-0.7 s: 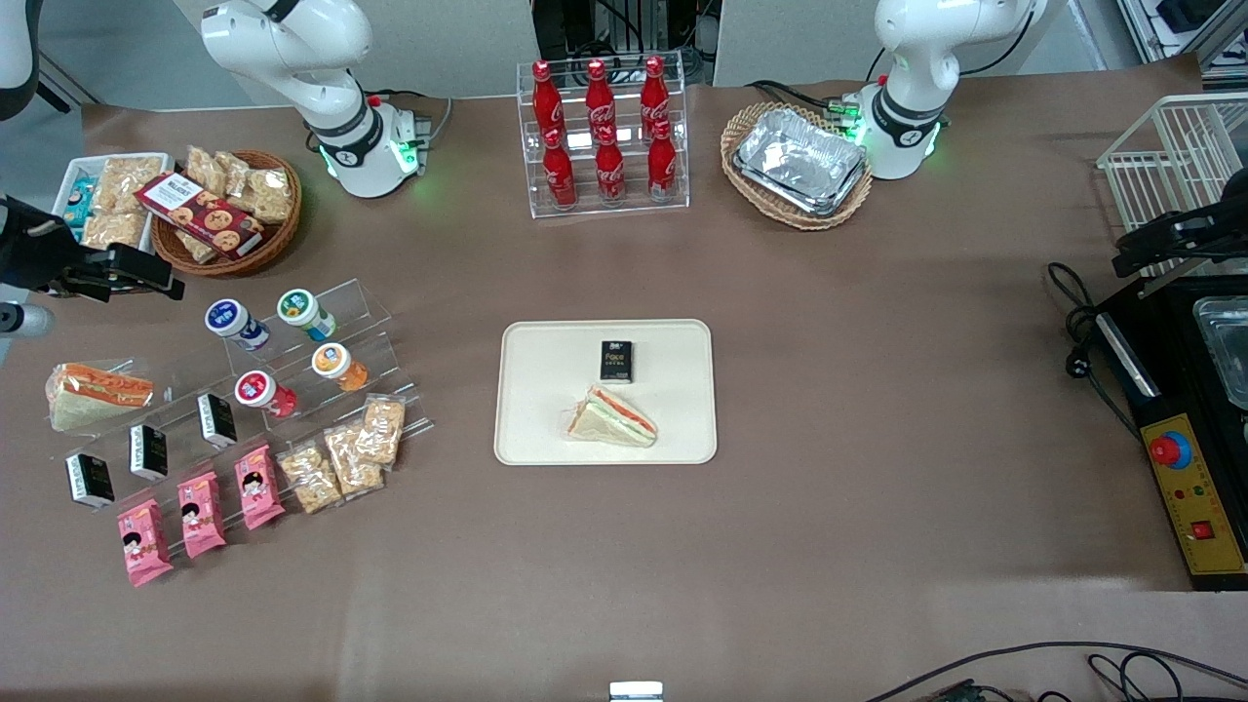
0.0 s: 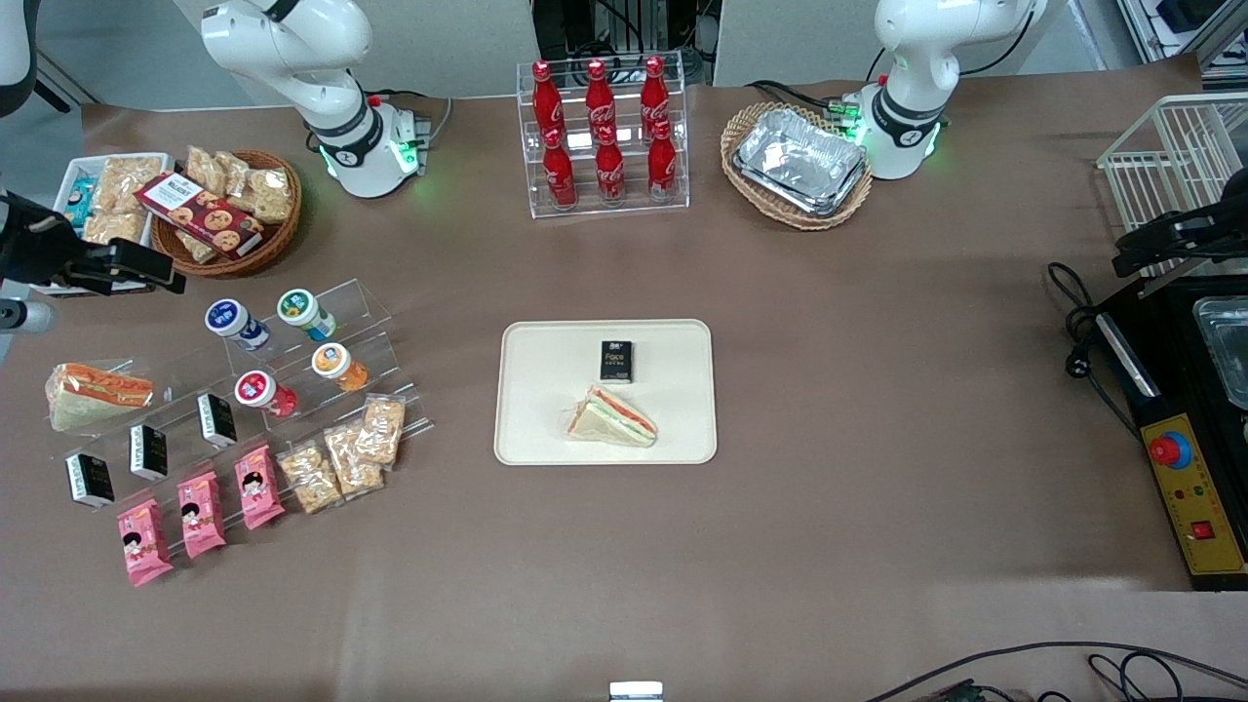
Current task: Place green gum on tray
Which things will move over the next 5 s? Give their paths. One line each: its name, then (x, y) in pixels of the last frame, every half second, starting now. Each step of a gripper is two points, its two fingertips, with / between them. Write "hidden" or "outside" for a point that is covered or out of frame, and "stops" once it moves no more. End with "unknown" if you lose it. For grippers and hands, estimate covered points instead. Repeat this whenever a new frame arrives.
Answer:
gripper: (117, 288)/(184, 286) (166, 231)/(234, 231) (197, 213)/(264, 212) (204, 221)/(269, 219) (237, 259)/(297, 257) (261, 284)/(318, 283) (262, 307)/(317, 307) (266, 311)/(321, 311) (270, 309)/(324, 309) (278, 313)/(324, 313) (286, 317)/(321, 317)

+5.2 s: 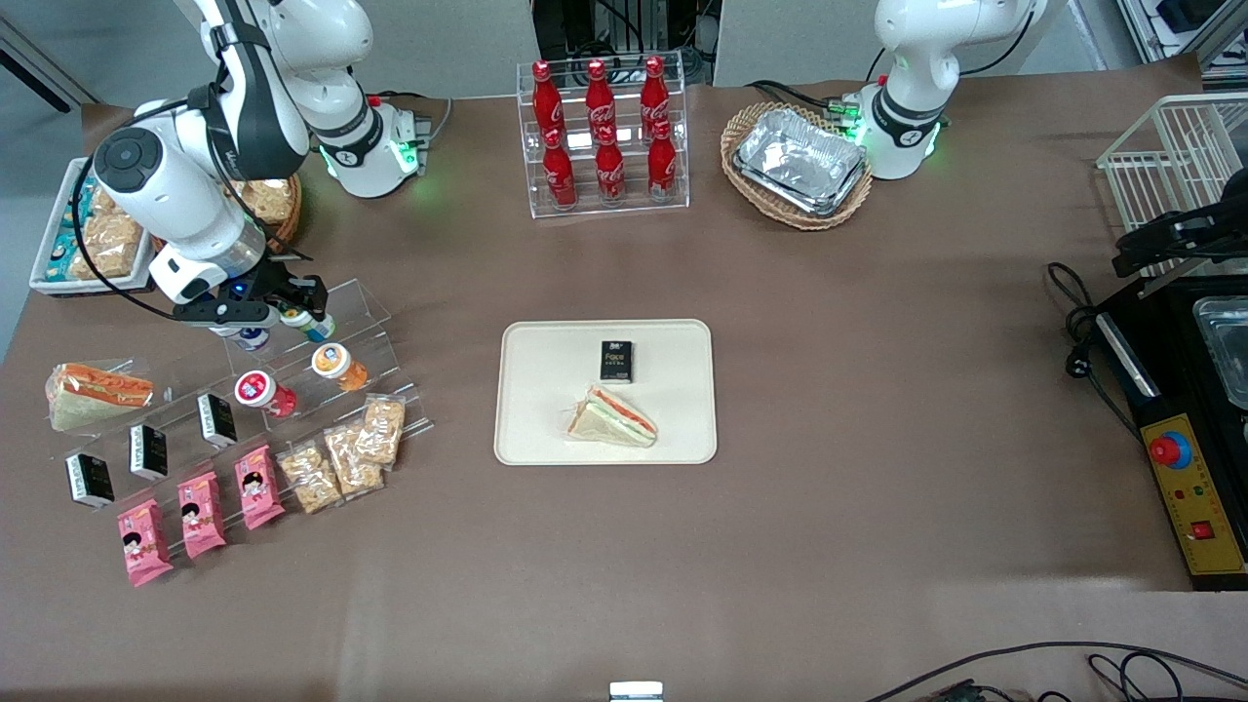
green-lidded gum bottle: (304, 312) (282, 290) (350, 281) (425, 298) (472, 326) (508, 349) (522, 357) (530, 359) stops
gripper: (287, 318)/(320, 318) (256, 285)/(293, 284) (327, 272)/(364, 275) (415, 290)/(450, 296) (477, 326)/(508, 334) (493, 343)/(522, 352) (511, 353)/(540, 362) (519, 352)/(547, 362) (517, 354)/(554, 369) (477, 356)/(525, 374) (380, 347)/(435, 361)

